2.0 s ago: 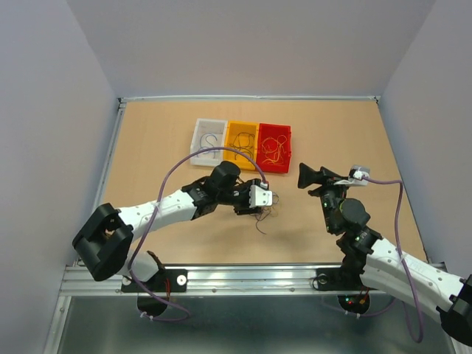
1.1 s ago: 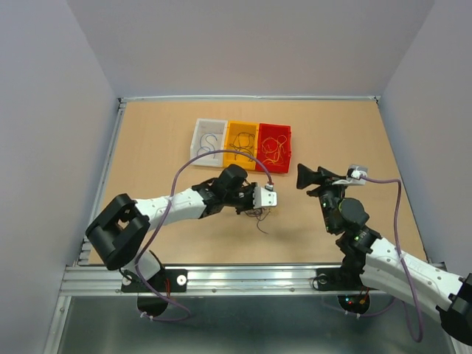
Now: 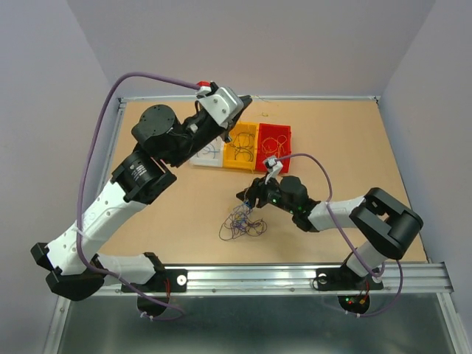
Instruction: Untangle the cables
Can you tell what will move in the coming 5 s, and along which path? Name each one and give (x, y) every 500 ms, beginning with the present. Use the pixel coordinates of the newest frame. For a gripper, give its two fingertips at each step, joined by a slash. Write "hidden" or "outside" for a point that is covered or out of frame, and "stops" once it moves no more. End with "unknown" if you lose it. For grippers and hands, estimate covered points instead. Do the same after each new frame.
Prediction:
tangle of dark cables: (243, 223) (242, 210) (243, 204) (244, 203) (251, 215) (258, 216) stops
yellow cable: (249, 144) (241, 122) (249, 111) (251, 109) (226, 74) (227, 98) (254, 117) (275, 134) (276, 132) (275, 141) (271, 147)
blue cable: (240, 216) (237, 204) (237, 195) (237, 195) (244, 209) (253, 214) stops
yellow cable: (243, 221) (238, 206) (239, 202) (240, 201) (248, 212) (253, 212) stops
robot's left gripper: (251, 97)/(251, 97) (243, 71)/(243, 71) (248, 67)/(248, 67) (249, 74)/(249, 74) (220, 42)/(220, 42) (211, 81)/(211, 81) (248, 103)/(248, 103) (264, 88)/(264, 88) (272, 95)/(272, 95) (268, 108)/(268, 108) (271, 143)/(271, 143)
robot's right gripper: (236, 195)/(243, 191) (256, 169)/(269, 165) (250, 179)/(265, 168) (232, 171)/(245, 156) (241, 203)/(241, 203) (251, 185)/(267, 180) (287, 162)/(308, 164) (292, 160)/(313, 164) stops

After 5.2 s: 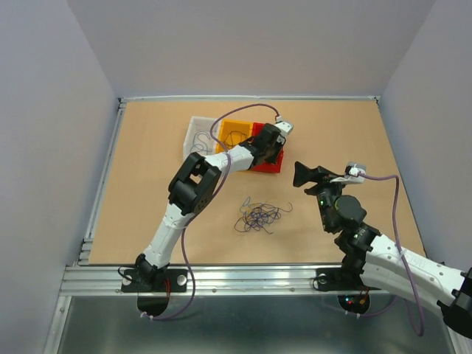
white bin: (201, 141) (204, 140) (204, 141) (204, 141) (204, 141) (204, 143) (203, 158) (202, 160) (204, 158) stops
yellow bin: (234, 144) (236, 144) (236, 144) (236, 144) (236, 144) (236, 146) (236, 160) (235, 161) (237, 157) (239, 152) (239, 151)
red bin: (266, 148) (268, 148) (268, 148) (268, 148) (268, 148) (269, 150) (269, 163) (269, 164) (270, 156) (271, 148) (271, 146)
yellow cable: (268, 149) (269, 150) (269, 150) (269, 150) (269, 150) (269, 152) (269, 164) hidden hidden (271, 148) (271, 148)
robot's left gripper: (275, 155)/(275, 155) (271, 147)/(278, 152) (247, 116)/(268, 128) (192, 125)/(213, 131) (177, 126)/(198, 128) (193, 136)/(194, 136) (186, 149)/(191, 149) (180, 145)/(198, 147) (178, 137)/(197, 142) (185, 142)/(202, 149) (193, 143)/(208, 154)
robot's right gripper: (297, 161)/(317, 165) (300, 160)/(319, 165) (295, 162)/(316, 166) (272, 168)/(296, 169) (271, 169)/(295, 170) (272, 167)/(296, 168) (268, 170)/(292, 170) (244, 185)/(264, 179) (253, 178)/(262, 176) (269, 162)/(285, 162) (237, 204)/(252, 195)

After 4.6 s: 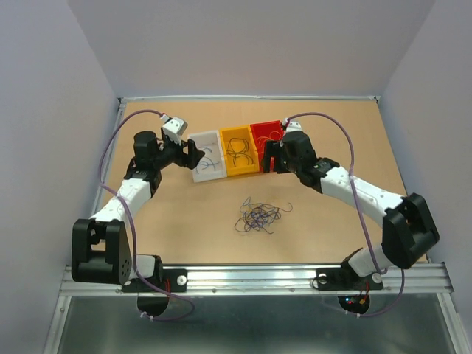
blue cable: (255, 214) (255, 214) (256, 213) (257, 209) (259, 204) (260, 204) (260, 204) (261, 204) (262, 203) (274, 194) (297, 166)
yellow cable: (254, 212) (254, 212) (254, 211) (253, 207) (251, 199) (251, 200) (251, 200) (251, 200) (251, 199) (249, 198) (247, 196)
robot's left gripper: (188, 143)/(205, 152) (193, 143)/(208, 154) (193, 143)/(208, 154) (192, 142)/(208, 154) (205, 147)/(217, 164) (235, 174)/(238, 199) (246, 190)/(246, 190) (244, 189)/(244, 189) (243, 192)/(243, 192) (240, 191)/(240, 191) (236, 185)/(236, 185)
robot's right gripper: (261, 163)/(279, 161) (238, 210)/(252, 201) (235, 211)/(244, 205) (241, 194)/(241, 194) (246, 177)/(246, 177) (245, 181)/(245, 181) (242, 182)/(242, 182) (246, 181)/(246, 181) (253, 177)/(253, 177) (270, 169)/(270, 169) (297, 155)/(297, 155)

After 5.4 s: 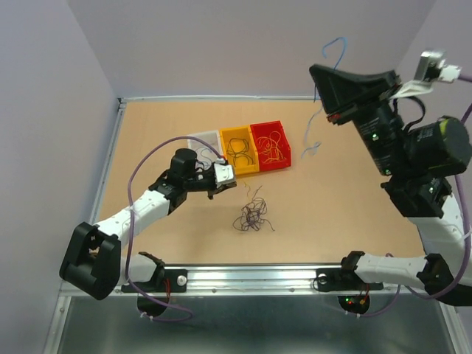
blue cable: (322, 100) (283, 96) (235, 106) (215, 129) (206, 144) (206, 143) (204, 139) (205, 148) (208, 159) stops
yellow cable: (248, 195) (243, 195) (239, 195) stops
robot's left gripper: (237, 184)/(237, 184) (233, 179)/(236, 197) (170, 138)/(185, 144) (153, 138)/(168, 138) (152, 136)/(167, 135) (152, 134)/(167, 134) (152, 134)/(167, 134) (152, 134)/(167, 134) (152, 134)/(167, 134) (153, 134)/(168, 134) (160, 134)/(174, 136)
robot's right gripper: (314, 62)/(314, 62) (290, 35)/(290, 35) (222, 86)/(222, 86) (200, 103)/(200, 103) (193, 127)/(193, 127) (190, 117)/(190, 117) (185, 110)/(185, 110) (188, 124)/(188, 124) (206, 161)/(206, 161) (203, 154)/(212, 151) (213, 157)/(233, 150)

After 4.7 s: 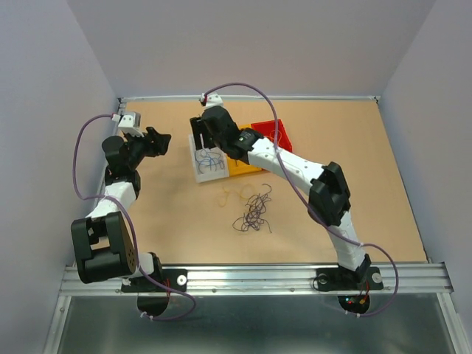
tangle of dark cables: (254, 212) (254, 212) (254, 212) (254, 212) (253, 212) (253, 205) (254, 195) stops
yellow cable: (238, 195) (238, 195) (238, 195) (239, 195) (243, 176) (267, 114) (297, 37) (282, 45) (273, 65) (269, 101) (264, 127)
robot's left gripper: (154, 134)/(169, 135) (172, 135)/(186, 140) (186, 139)/(199, 149) (185, 140)/(198, 150) (185, 141)/(198, 150) (188, 142)/(201, 153) (203, 148)/(213, 166) (211, 156)/(220, 178) stops
robot's right gripper: (198, 139)/(216, 134) (232, 180)/(251, 172) (233, 198)/(249, 188) (232, 195)/(232, 195) (234, 161)/(234, 161) (251, 77)/(251, 77) (317, 1)/(317, 1) (298, 17)/(298, 17) (272, 52)/(272, 52) (273, 83)/(273, 83) (263, 126)/(263, 126)

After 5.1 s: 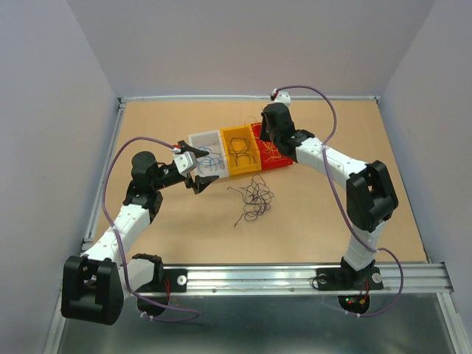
yellow cable: (265, 131) (271, 128) (282, 85) (273, 132) (269, 143) stops
robot's left gripper: (209, 153)/(219, 175) (209, 153)/(219, 175) (209, 153)/(219, 175) (209, 154)/(219, 176) (209, 155)/(219, 176) (209, 155)/(219, 176) (217, 162)/(225, 183) (216, 163)/(225, 184) (217, 163)/(226, 184) (225, 167)/(232, 191) (264, 151)/(269, 176)
robot's right gripper: (264, 129)/(264, 129) (276, 122)/(276, 122) (286, 78)/(286, 78) (274, 145)/(274, 145) (267, 148)/(273, 149) (267, 139)/(279, 140) (249, 177)/(268, 175) (249, 193)/(249, 192) (259, 163)/(259, 163) (264, 165)/(264, 165) (279, 167)/(279, 167)

